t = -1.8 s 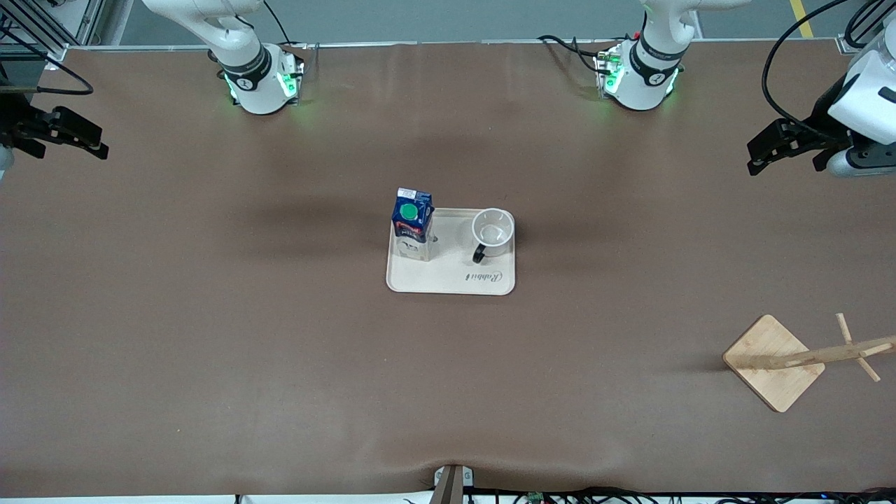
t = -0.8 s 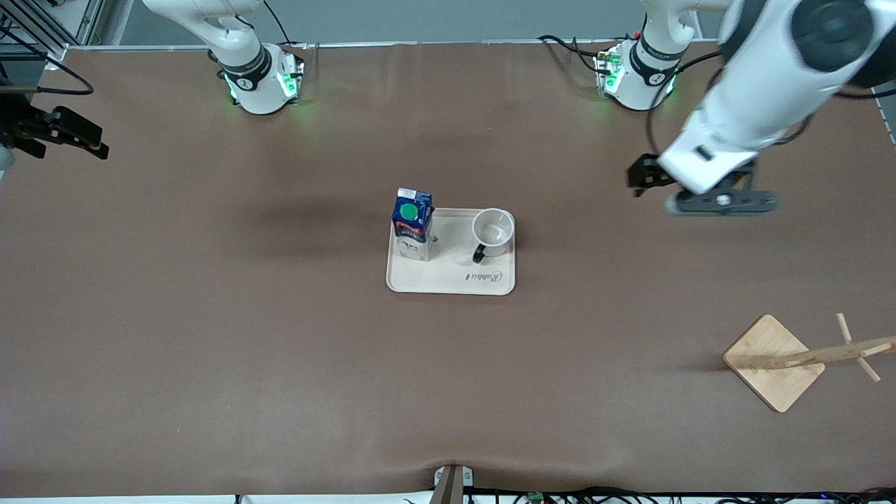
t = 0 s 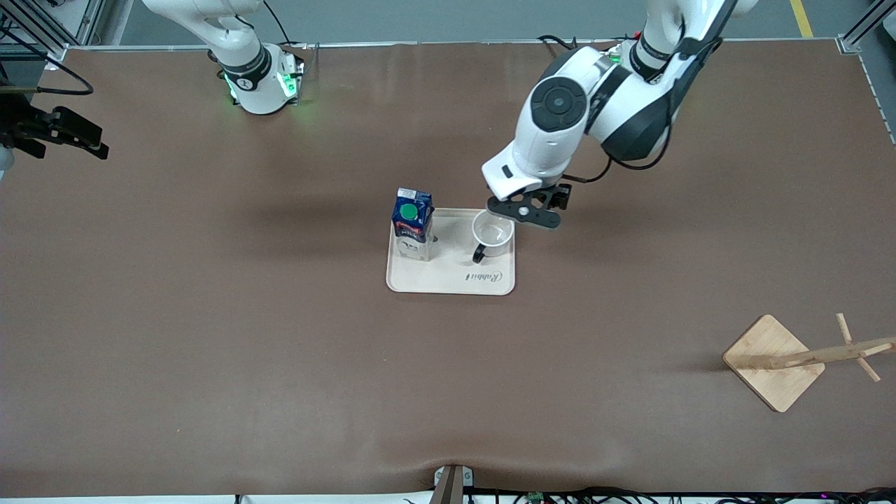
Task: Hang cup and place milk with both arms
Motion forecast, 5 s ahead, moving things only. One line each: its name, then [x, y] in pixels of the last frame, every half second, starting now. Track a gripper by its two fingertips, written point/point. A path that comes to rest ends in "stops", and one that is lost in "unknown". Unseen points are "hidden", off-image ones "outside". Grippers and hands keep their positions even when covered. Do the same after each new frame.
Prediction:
white smiley mug with black handle: [493, 232] [493, 232] [493, 232] [493, 232] [495, 235] [510, 242] [564, 266] [633, 297] [709, 326] [780, 344] [815, 338]
robot's left gripper: [504, 195]/[546, 206] [474, 196]/[510, 211] [462, 200]/[495, 215] [463, 213]/[488, 226] [474, 225]/[477, 226] [484, 228]/[487, 229] [537, 259]/[540, 260] [605, 290]/[609, 290] [691, 327]/[694, 326] [753, 338]/[757, 337] [783, 335]/[786, 334]

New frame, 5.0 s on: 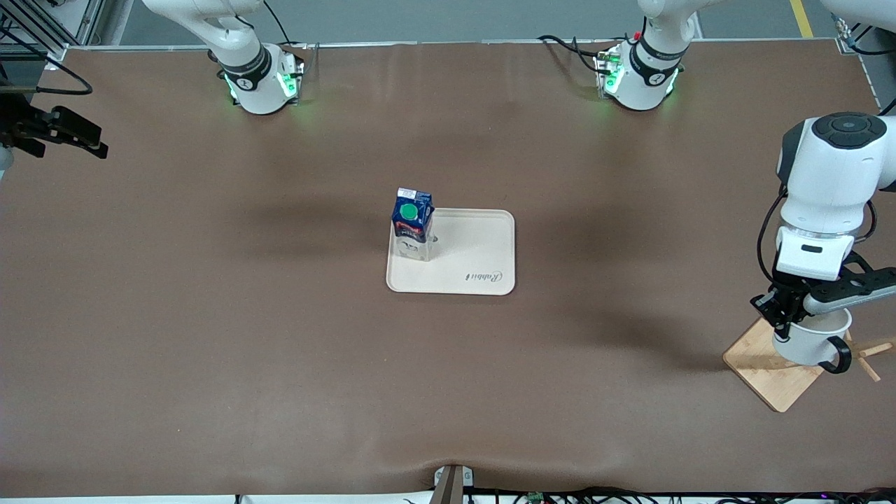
white smiley mug with black handle: [813, 339] [838, 333] [839, 334] [836, 345] [837, 349] [839, 353] [839, 352] [841, 359] [843, 362] [842, 360] [839, 353]
robot's left gripper: [782, 336]/[785, 335] [807, 331]/[810, 330] [815, 331]/[818, 330] [798, 336]/[816, 331] [746, 329]/[797, 318] [723, 302]/[775, 291] [728, 263]/[785, 254] [728, 232]/[790, 227] [730, 197]/[791, 197] [728, 178]/[788, 177] [732, 177]/[791, 176]
robot's right gripper: [46, 152]/[104, 153] [46, 152]/[105, 153] [46, 152]/[105, 153] [46, 152]/[105, 153] [46, 152]/[105, 153] [49, 152]/[107, 153] [96, 165]/[153, 160] [112, 178]/[166, 173] [174, 195]/[222, 186] [279, 177]/[328, 176] [374, 177]/[417, 182]

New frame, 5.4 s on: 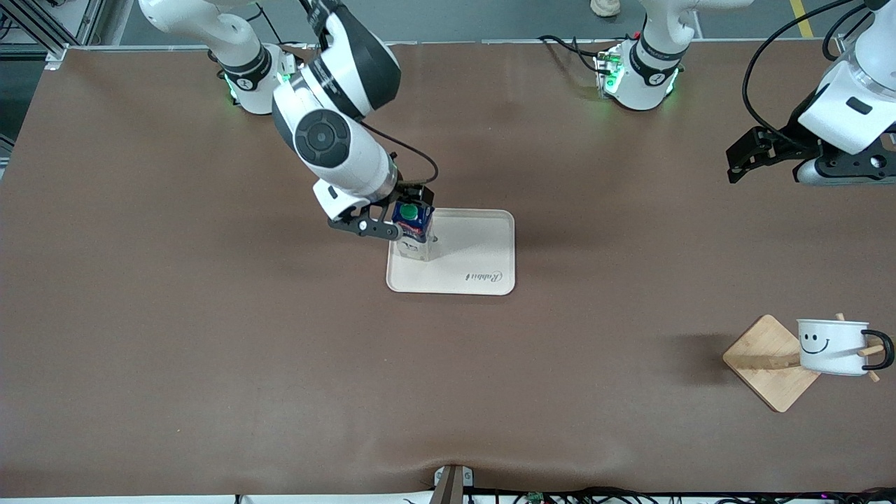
blue and white milk carton: [412, 225] [412, 225] [412, 225] [412, 225] [412, 225] [412, 225] [412, 225] [413, 227] [415, 230] [385, 232] [327, 234]
robot's left gripper: [733, 178]/[792, 177] [733, 178]/[792, 177] [735, 179]/[795, 178] [737, 179]/[797, 178] [738, 180]/[797, 178] [737, 180]/[797, 178] [741, 180]/[800, 178] [744, 180]/[804, 178] [755, 181]/[815, 178] stops
robot's right gripper: [381, 195]/[422, 202] [385, 201]/[424, 213] [391, 202]/[430, 214] [390, 203]/[428, 215] [394, 200]/[432, 212] [394, 200]/[432, 211] [395, 202]/[432, 213] [400, 205]/[428, 213] [402, 208]/[429, 217] [381, 205]/[409, 216] [300, 212]/[329, 224]

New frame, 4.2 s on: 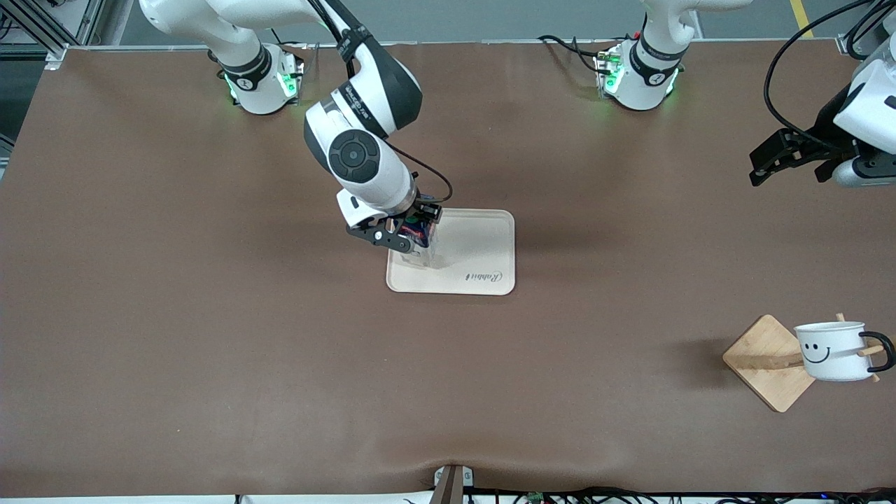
blue and white milk carton: [416, 231] [357, 233] [299, 235] [242, 236] [192, 231] [193, 228] [193, 228] [194, 227] [197, 223] stops
robot's left gripper: [755, 181]/[815, 178] [755, 181]/[815, 178] [755, 181]/[815, 178] [755, 181]/[815, 178] [754, 181]/[814, 178] [755, 181]/[815, 178] [755, 182]/[815, 178] [755, 182]/[815, 178] [756, 180]/[817, 177] [762, 172]/[823, 168] [764, 164]/[826, 160]
robot's right gripper: [403, 208]/[430, 217] [343, 207]/[371, 220] [270, 217]/[299, 228] [213, 221]/[243, 228] [155, 219]/[183, 222] [163, 213]/[189, 216] [162, 213]/[187, 216] [161, 212]/[188, 216] [156, 212]/[191, 217] [148, 214]/[185, 218] [139, 229]/[180, 230]

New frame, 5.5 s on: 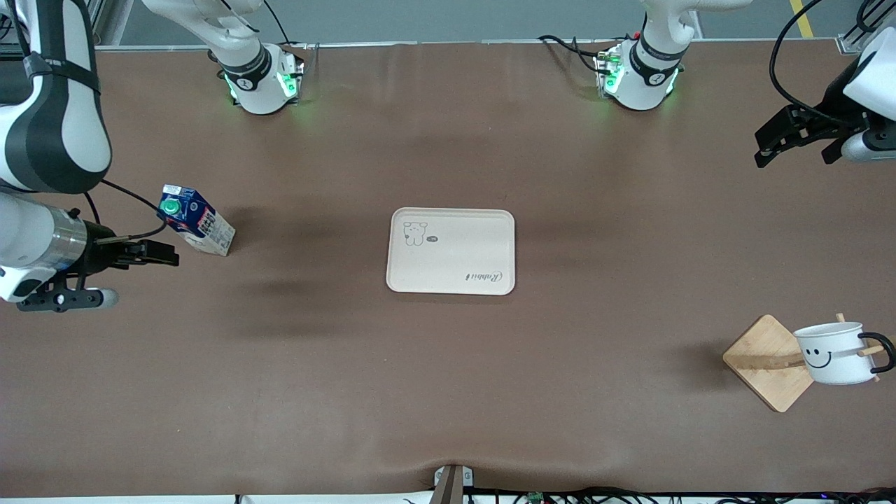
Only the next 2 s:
robot's right gripper: [129, 265]/[176, 261] [95, 279]/[149, 273] [52, 219]/[110, 213] [42, 159]/[99, 154] [61, 157]/[116, 152]

